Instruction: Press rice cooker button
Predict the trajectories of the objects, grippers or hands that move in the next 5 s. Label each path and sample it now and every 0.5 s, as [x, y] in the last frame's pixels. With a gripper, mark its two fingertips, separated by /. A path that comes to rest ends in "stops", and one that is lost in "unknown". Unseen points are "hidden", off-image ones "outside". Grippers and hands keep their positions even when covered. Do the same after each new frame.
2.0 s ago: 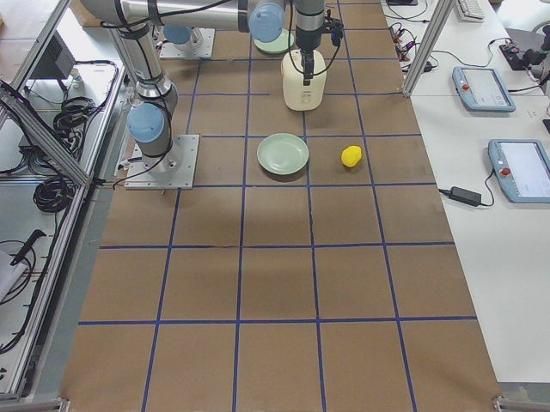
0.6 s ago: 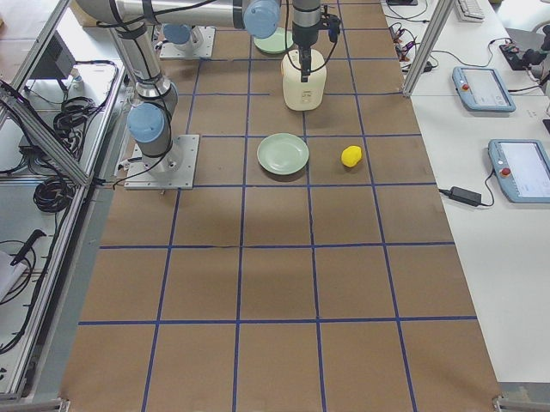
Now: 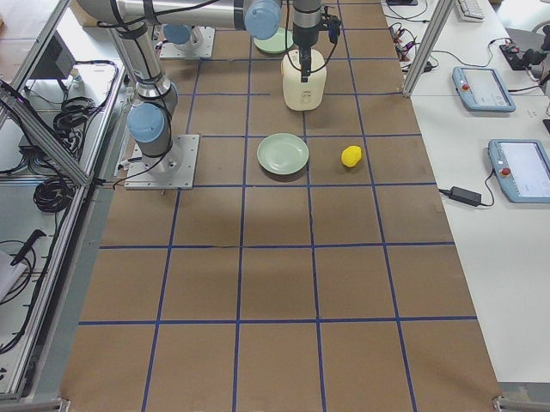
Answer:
black gripper: [303, 82]/[306, 82] [304, 82]/[307, 82] [306, 82]/[308, 82] [307, 82]/[309, 82] [305, 76]/[308, 76] [303, 70]/[306, 70] stops

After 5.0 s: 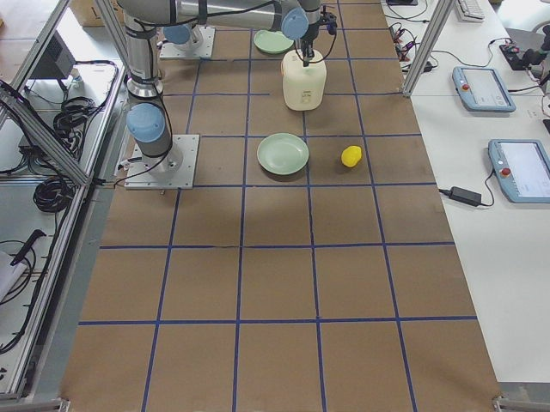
cream rice cooker: [304, 80] [304, 80] [304, 80] [304, 79] [304, 79] [304, 71] [304, 67] stops
black gripper: [305, 66]/[308, 66] [306, 69]/[308, 69] [306, 71]/[308, 71] [306, 67]/[308, 67] [305, 63]/[308, 63] [306, 50]/[309, 50] [311, 51]/[314, 51] [317, 58]/[320, 58] [316, 69]/[318, 69] [314, 79]/[317, 79] [314, 80]/[316, 80]

